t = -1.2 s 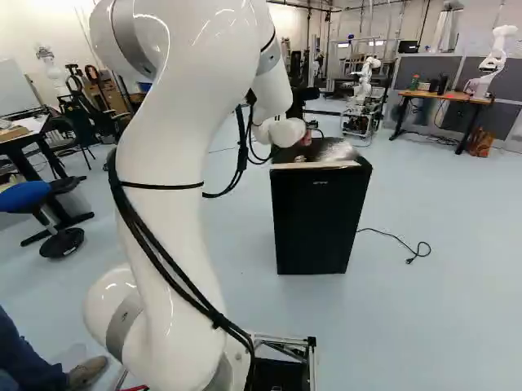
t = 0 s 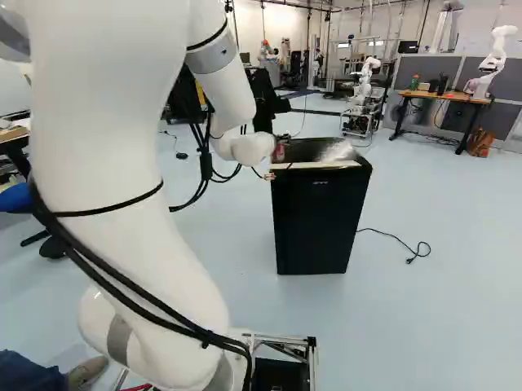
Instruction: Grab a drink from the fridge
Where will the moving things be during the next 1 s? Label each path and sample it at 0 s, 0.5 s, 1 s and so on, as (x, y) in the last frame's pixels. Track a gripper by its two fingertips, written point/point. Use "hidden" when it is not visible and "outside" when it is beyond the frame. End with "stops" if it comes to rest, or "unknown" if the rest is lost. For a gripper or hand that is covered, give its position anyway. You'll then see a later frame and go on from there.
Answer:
red soda can: (278, 151) (262, 165) (250, 180)
black robot gripper: (273, 141)/(287, 141) (257, 155)/(271, 155) (245, 168)/(260, 170)

